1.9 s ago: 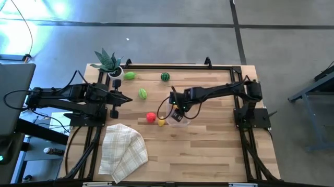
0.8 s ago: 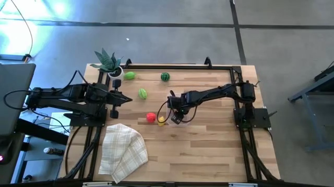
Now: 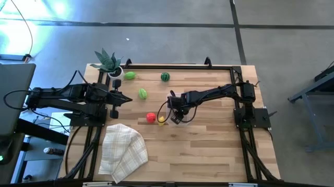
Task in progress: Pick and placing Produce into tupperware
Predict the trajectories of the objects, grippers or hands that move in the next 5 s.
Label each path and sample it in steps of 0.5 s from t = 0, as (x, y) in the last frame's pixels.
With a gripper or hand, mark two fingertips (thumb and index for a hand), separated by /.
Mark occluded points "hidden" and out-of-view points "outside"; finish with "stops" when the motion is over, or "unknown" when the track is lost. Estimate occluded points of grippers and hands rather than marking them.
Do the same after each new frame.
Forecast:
robot's right gripper: (178, 116)/(180, 113) (178, 117)/(181, 112) (177, 114)/(181, 109) (184, 100)/(188, 95) (204, 101)/(206, 96) (219, 96)/(220, 90) (220, 101)/(220, 99) stops

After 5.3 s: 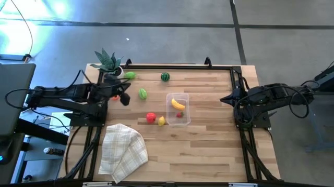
robot's left gripper: (131, 82)/(131, 82) (130, 77)/(130, 77) (144, 82)/(144, 82) (147, 86)/(147, 86) (150, 84)/(150, 84) (151, 86)/(151, 86) (144, 91)/(144, 91) (142, 92)/(146, 92) (139, 91)/(147, 90) (138, 95)/(148, 94) (140, 95)/(149, 94)

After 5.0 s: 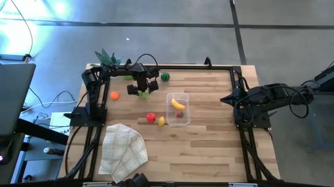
light green striped melon: (143, 94) (143, 94) (144, 94) (145, 94) (145, 94) (145, 94) (144, 91) (151, 92) (161, 94) (175, 103) (176, 110)
robot's left gripper: (140, 95)/(149, 94) (139, 95)/(149, 94) (141, 95)/(148, 94) (141, 95)/(148, 94) (141, 95)/(148, 94) (141, 95)/(148, 94) (141, 93)/(148, 92) (147, 89)/(154, 88) (162, 92)/(168, 91) (174, 101)/(181, 102) (173, 109)/(180, 110)

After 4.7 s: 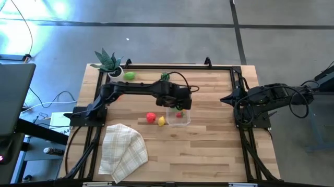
light green striped melon: (176, 107) (176, 112) (175, 114) (176, 114) (176, 114) (177, 114) (177, 114) (176, 113) stops
small red strawberry: (180, 115) (180, 116) (179, 117) (177, 120) (177, 121) (177, 121) (177, 120) (174, 119) (173, 118) stops

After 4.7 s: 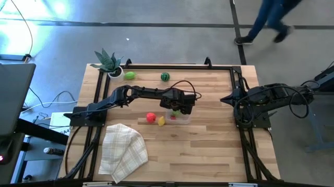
robot's left gripper: (173, 107)/(181, 109) (173, 106)/(181, 108) (174, 102)/(182, 105) (173, 95)/(181, 100) (176, 96)/(178, 105) (184, 103)/(182, 109) (175, 108)/(174, 109) (168, 99)/(168, 100) (167, 80)/(167, 82) (170, 69)/(171, 69) (170, 67)/(171, 68)

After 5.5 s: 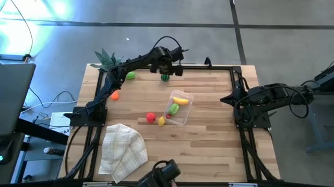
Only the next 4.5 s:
human hand: (169, 185)/(173, 181) (162, 178)/(166, 171) (163, 179)/(168, 171) (163, 180)/(169, 173) (162, 182)/(170, 174) (163, 181)/(172, 172) (164, 179)/(174, 171) (165, 177)/(176, 168) stops
robot's left gripper: (168, 73)/(169, 73) (162, 70)/(164, 70) (164, 70)/(166, 70) (162, 71)/(169, 72) (161, 77)/(169, 78) (162, 76)/(173, 79) (163, 76)/(174, 79) (166, 75)/(177, 77) stops

